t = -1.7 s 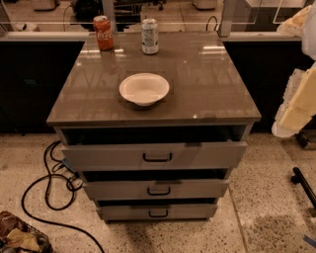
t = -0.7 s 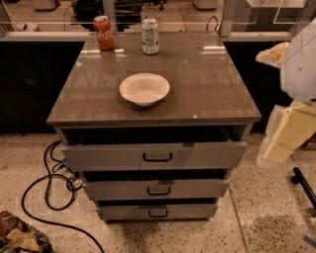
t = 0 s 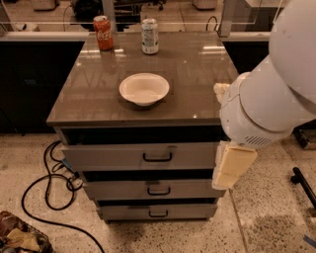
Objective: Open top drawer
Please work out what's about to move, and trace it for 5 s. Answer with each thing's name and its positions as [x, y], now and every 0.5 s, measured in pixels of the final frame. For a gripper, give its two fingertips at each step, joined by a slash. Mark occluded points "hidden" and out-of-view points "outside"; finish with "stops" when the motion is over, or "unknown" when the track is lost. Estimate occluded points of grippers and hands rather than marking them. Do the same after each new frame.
white gripper with yellow padded fingers: [215, 87]/[217, 187] [212, 94]/[213, 191] [209, 115]/[205, 207] [203, 130]/[199, 216] [197, 136]/[195, 216] [192, 138]/[191, 213] [190, 141]/[190, 212] [191, 143]/[192, 212] [193, 140]/[196, 206] [194, 135]/[196, 199] [194, 133]/[193, 195]

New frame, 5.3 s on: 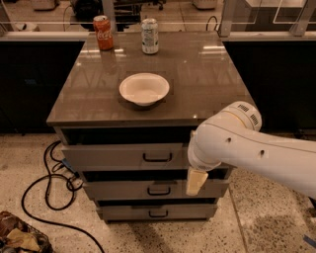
gray drawer with black handle: [155, 150] [155, 150] [155, 150] [155, 150] [155, 152] [155, 156] [155, 158] [155, 161] [155, 165] stops
white gripper with yellow padded fingers: [193, 132]/[191, 194] [190, 134]/[187, 194] [186, 135]/[184, 193] [184, 143]/[182, 182] [184, 157]/[181, 167] [184, 162]/[182, 171] [185, 165]/[183, 173] [184, 170]/[182, 179] [183, 176]/[181, 184] stops

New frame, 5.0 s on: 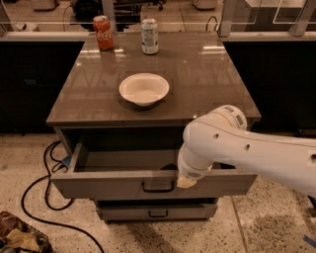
white gripper with yellow padded fingers: [183, 178]/[181, 186] [182, 157]/[181, 202] [184, 151]/[183, 203] [187, 153]/[187, 195] [190, 155]/[191, 188] [189, 162]/[190, 173] [189, 165]/[190, 168] [189, 164]/[190, 167] [191, 162]/[191, 165] [191, 165]/[191, 169] [191, 169]/[191, 173]

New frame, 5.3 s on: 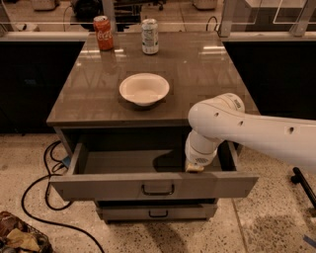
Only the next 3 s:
gray drawer with black handle: [155, 167] [155, 171] [155, 175] [155, 180] [155, 183] [155, 183] [155, 202]
white gripper with yellow padded fingers: [191, 172]/[191, 175] [192, 178]/[192, 182] [193, 184]/[193, 188] [191, 189]/[191, 192] [191, 190]/[191, 194] [191, 186]/[191, 199] [193, 163]/[194, 223]

